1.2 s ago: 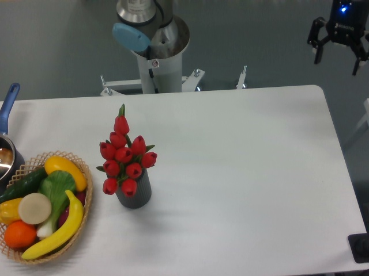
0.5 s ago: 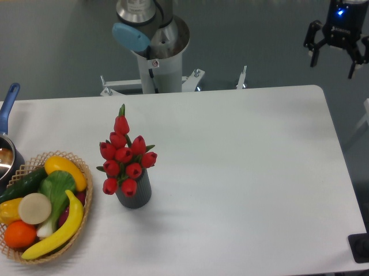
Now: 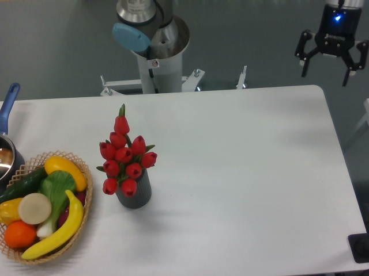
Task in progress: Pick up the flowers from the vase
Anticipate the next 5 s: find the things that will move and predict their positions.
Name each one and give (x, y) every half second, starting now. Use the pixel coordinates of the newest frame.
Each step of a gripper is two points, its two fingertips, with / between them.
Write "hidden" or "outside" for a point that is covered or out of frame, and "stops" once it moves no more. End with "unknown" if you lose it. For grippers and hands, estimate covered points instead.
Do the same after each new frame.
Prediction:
gripper: (342, 84)/(304, 76) (337, 91)/(298, 85) (319, 110)/(280, 102) (288, 132)/(252, 119) (249, 149)/(216, 132) (211, 163)/(183, 141) (184, 168)/(159, 144) (158, 175)/(138, 148) (145, 178)/(127, 150) (139, 179)/(121, 151) (133, 181)/(115, 153)

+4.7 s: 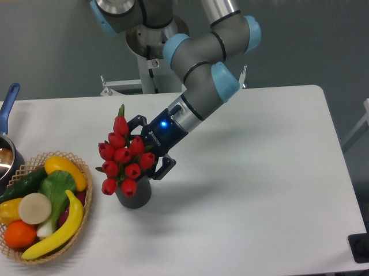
red tulip bouquet: (125, 160) (123, 160) (122, 159) (119, 158) (119, 148) (122, 137) (126, 124) (181, 116) (235, 109) (279, 106) (307, 109)
gripper: (136, 180)/(117, 151) (129, 179)/(115, 158) (126, 175)/(116, 160) (123, 172)/(115, 160) (123, 164)/(114, 152) (127, 157)/(116, 144) (131, 146)/(118, 133) (145, 132)/(130, 118) (221, 126)/(202, 116) (290, 123)/(270, 118) (328, 125)/(308, 121)

